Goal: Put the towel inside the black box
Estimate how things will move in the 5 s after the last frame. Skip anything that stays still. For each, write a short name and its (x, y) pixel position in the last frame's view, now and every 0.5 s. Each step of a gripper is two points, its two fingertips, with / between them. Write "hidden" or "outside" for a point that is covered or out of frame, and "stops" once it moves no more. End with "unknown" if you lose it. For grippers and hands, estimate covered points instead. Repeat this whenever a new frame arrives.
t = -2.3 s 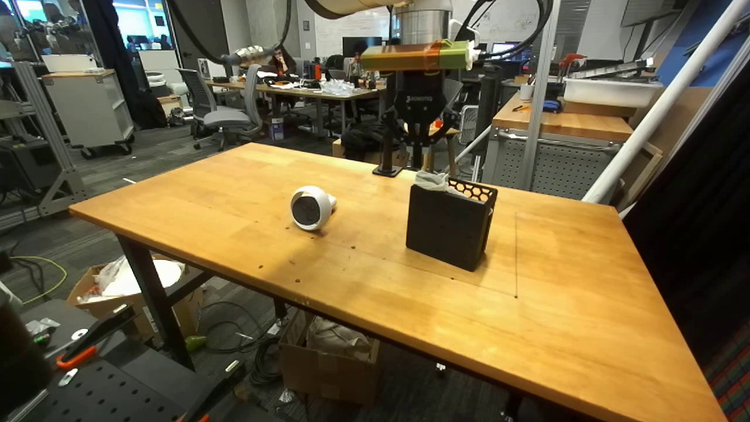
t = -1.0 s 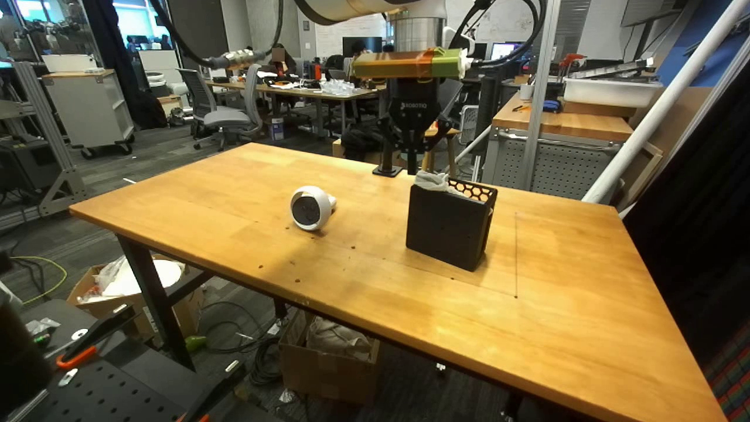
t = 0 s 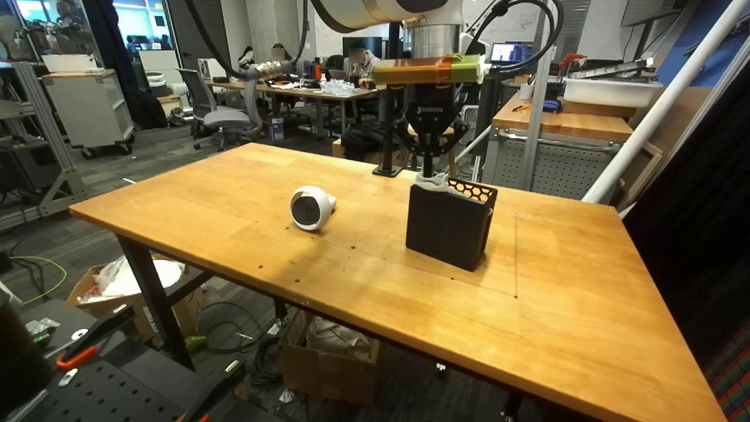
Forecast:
gripper: (431, 178)/(430, 178) (431, 181)/(430, 181) (442, 183)/(441, 183) (452, 191)/(451, 191) (457, 212)/(456, 212) (456, 231)/(455, 231) (452, 230)/(451, 230) (453, 206)/(452, 206) (433, 179)/(432, 179) (402, 179)/(401, 179) (391, 183)/(390, 183)

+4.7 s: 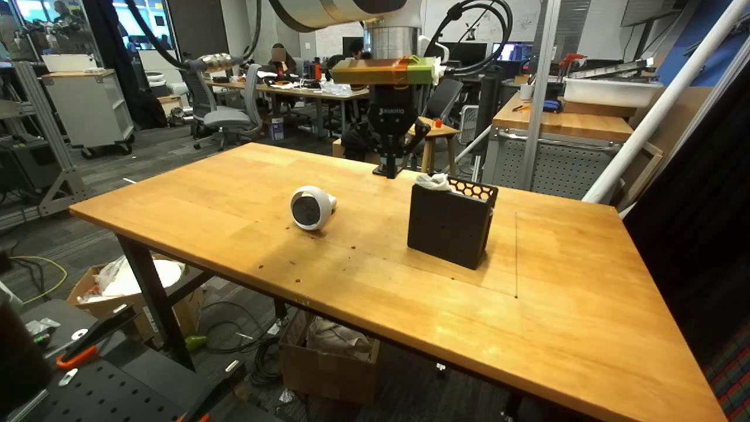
gripper: (394, 179)/(393, 179) (393, 183)/(392, 183) (400, 181)/(400, 181) (409, 178)/(408, 178) (419, 182)/(419, 182) (429, 184)/(428, 184) (441, 187)/(440, 187) (455, 189)/(454, 189) (459, 196)/(458, 196) (447, 204)/(446, 204) (446, 224)/(446, 224)

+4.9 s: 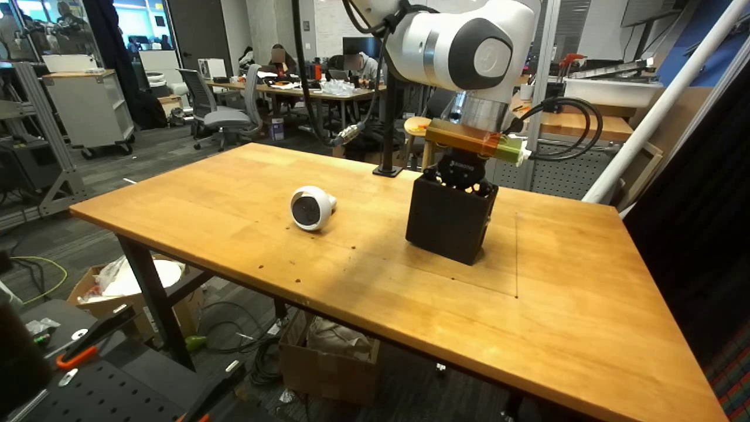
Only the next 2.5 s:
gripper: (446, 223)/(445, 223) (444, 228)/(443, 228) (439, 216)/(438, 215) (436, 177)/(435, 177) (426, 155)/(423, 154) (428, 156)/(412, 154)

